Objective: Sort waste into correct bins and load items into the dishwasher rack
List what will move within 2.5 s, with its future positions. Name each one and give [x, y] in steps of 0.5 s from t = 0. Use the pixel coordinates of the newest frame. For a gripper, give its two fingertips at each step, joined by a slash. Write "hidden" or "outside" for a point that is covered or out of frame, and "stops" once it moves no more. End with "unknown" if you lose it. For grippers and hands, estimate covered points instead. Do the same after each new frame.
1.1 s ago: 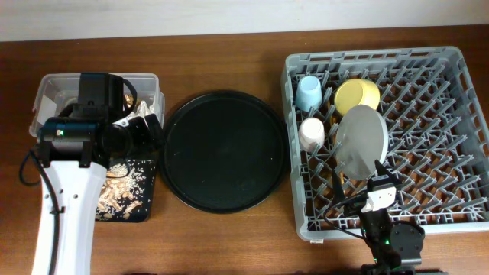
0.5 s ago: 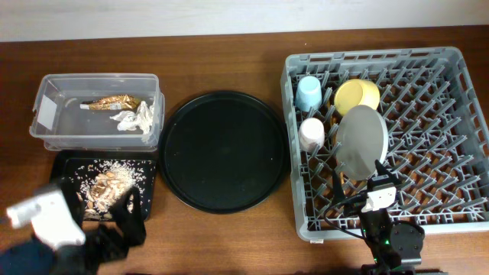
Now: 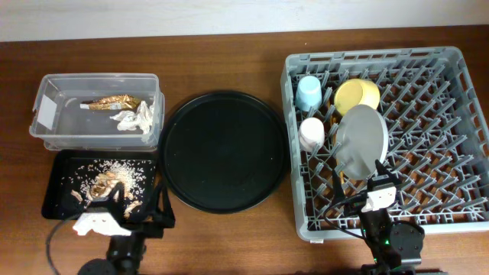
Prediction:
robot's left gripper: [124, 180]/[162, 177] [140, 176]/[174, 172] [130, 173]/[172, 175] stops

